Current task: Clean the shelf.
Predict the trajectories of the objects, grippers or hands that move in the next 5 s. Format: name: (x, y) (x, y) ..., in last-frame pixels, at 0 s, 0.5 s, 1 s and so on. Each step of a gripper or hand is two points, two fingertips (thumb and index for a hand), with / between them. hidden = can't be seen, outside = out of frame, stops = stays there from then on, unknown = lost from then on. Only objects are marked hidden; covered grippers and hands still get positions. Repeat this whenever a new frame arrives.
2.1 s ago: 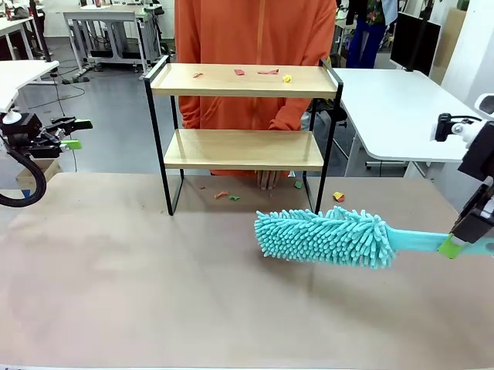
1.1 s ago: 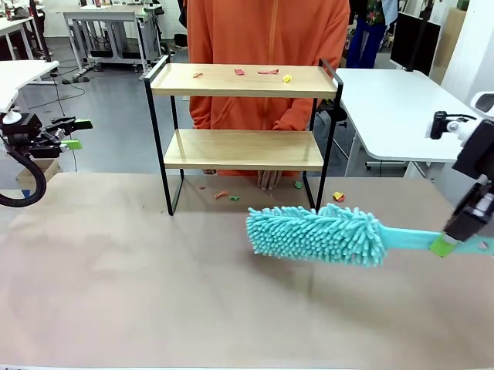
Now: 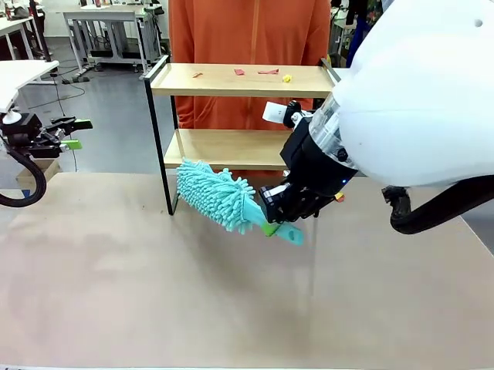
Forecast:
turquoise microfiber duster: (231, 203) (229, 209) (211, 213) (196, 205) (195, 198) (196, 198) (189, 196) (187, 198) (190, 200) (195, 202) (217, 204)
robot's right gripper: (272, 232)/(266, 233) (271, 238)/(264, 238) (233, 245)/(226, 244) (201, 238)/(195, 237) (193, 228)/(187, 226) (194, 227)/(188, 226) (180, 225)/(174, 224) (176, 228)/(171, 227) (178, 235)/(173, 234) (179, 235)/(174, 234) (208, 242)/(203, 241)

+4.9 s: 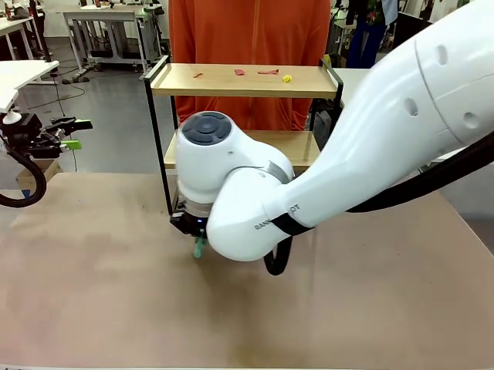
turquoise microfiber duster: (211, 204) (240, 203) (268, 202) (297, 201) (304, 201) (306, 199) (309, 193) (302, 190) (280, 191) (277, 193) (306, 195)
robot's right gripper: (201, 241)/(196, 240) (235, 241)/(230, 239) (268, 240)/(263, 238) (305, 243)/(300, 242) (311, 239)/(306, 238) (311, 239)/(306, 238) (324, 224)/(319, 223) (318, 213)/(313, 212) (303, 214)/(298, 215) (302, 216)/(298, 217) (350, 210)/(347, 212)

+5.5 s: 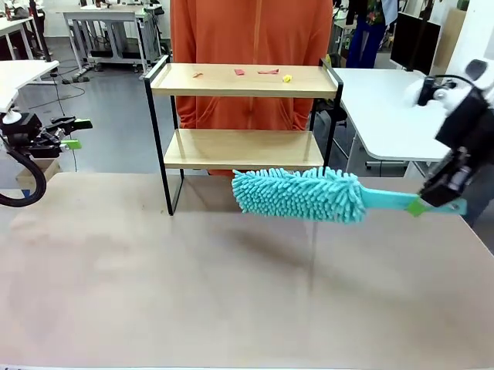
turquoise microfiber duster: (336, 197) (351, 242) (351, 243) (351, 243) (351, 244) (351, 244) (351, 244) (341, 221) (303, 160) (244, 83) (216, 51)
human hand: outside outside outside outside (280, 40)/(281, 52) (274, 56)/(278, 62) (270, 66)/(276, 69) (270, 66)/(276, 69) (277, 39)/(282, 45) outside outside
robot's right gripper: (411, 210)/(409, 213) (445, 249)/(444, 253) (445, 250)/(444, 255) (445, 250)/(444, 255) (445, 250)/(444, 255) (445, 250)/(444, 255) (445, 250)/(444, 255) (444, 249)/(443, 254) (399, 169)/(397, 173) (287, 92)/(280, 94) (255, 77)/(248, 77)

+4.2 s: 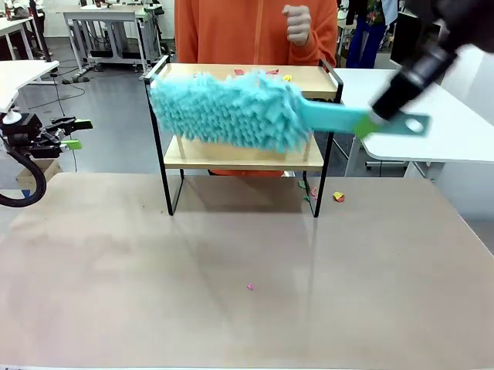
turquoise microfiber duster: (272, 115) (225, 62) (217, 52) (209, 51) (184, 41) (176, 46) (174, 55) (172, 63) (187, 66) (236, 66) (300, 72)
flat red paper scrap: (239, 72) hidden hidden hidden (239, 72) hidden hidden hidden (239, 72) (264, 85) (326, 118)
robot's right gripper: (358, 128)/(354, 132) (261, 81)/(253, 82) (253, 78)/(246, 78) (245, 74)/(237, 74) (201, 65)/(193, 65) (173, 66)/(166, 66) (166, 73)/(158, 72) (166, 93)/(159, 92) (171, 91)/(164, 90) (231, 88)/(225, 87) (303, 99)/(296, 97)

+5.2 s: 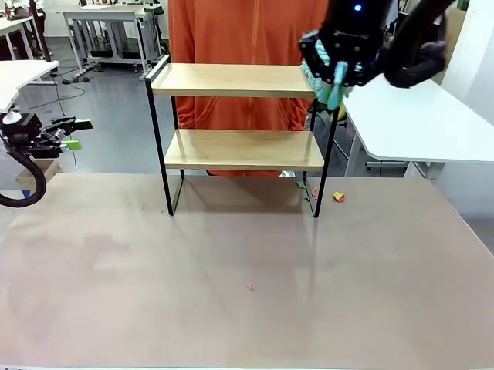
turquoise microfiber duster: (325, 74) (331, 72) (313, 47) (260, 48) (217, 123) (282, 218) (373, 267) (384, 270) (383, 272) (379, 264) (361, 221)
flat red paper scrap: (351, 131) (393, 231) (396, 232) stops
robot's left gripper: (82, 145)/(93, 125) (82, 145)/(93, 125) (82, 145)/(93, 125) (82, 145)/(93, 125) (82, 145)/(93, 125) (82, 145)/(93, 125) (82, 145)/(93, 125) (82, 145)/(93, 125) (82, 145)/(93, 125) (82, 145)/(93, 125) (85, 153)/(101, 132)
robot's right gripper: (332, 102)/(325, 100) (345, 96)/(337, 94) (329, 69)/(321, 66) (301, 62)/(293, 60) (274, 142)/(268, 142) (373, 225)/(370, 227) (487, 270)/(487, 274) outside outside outside (450, 227)/(450, 230)

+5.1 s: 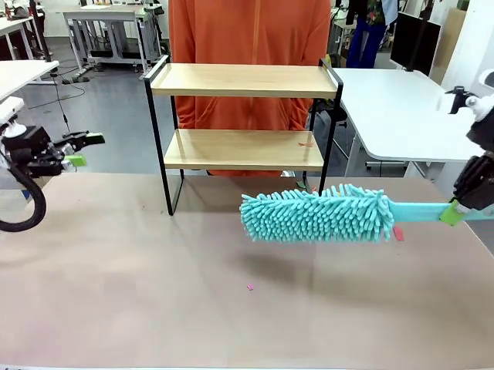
turquoise microfiber duster: (357, 213) (340, 197) (302, 193) stops
robot's left gripper: (87, 160)/(104, 138) (102, 191)/(117, 167) (113, 197)/(123, 175) (116, 198)/(126, 178) (145, 210)/(157, 187) (178, 216)/(187, 190) (188, 208)/(197, 183) (210, 216)/(219, 191) (227, 214)/(234, 190) (237, 208)/(242, 192) (239, 205)/(242, 195)
robot's right gripper: (445, 222)/(446, 224) (424, 200)/(425, 204) (387, 198)/(389, 201) stops

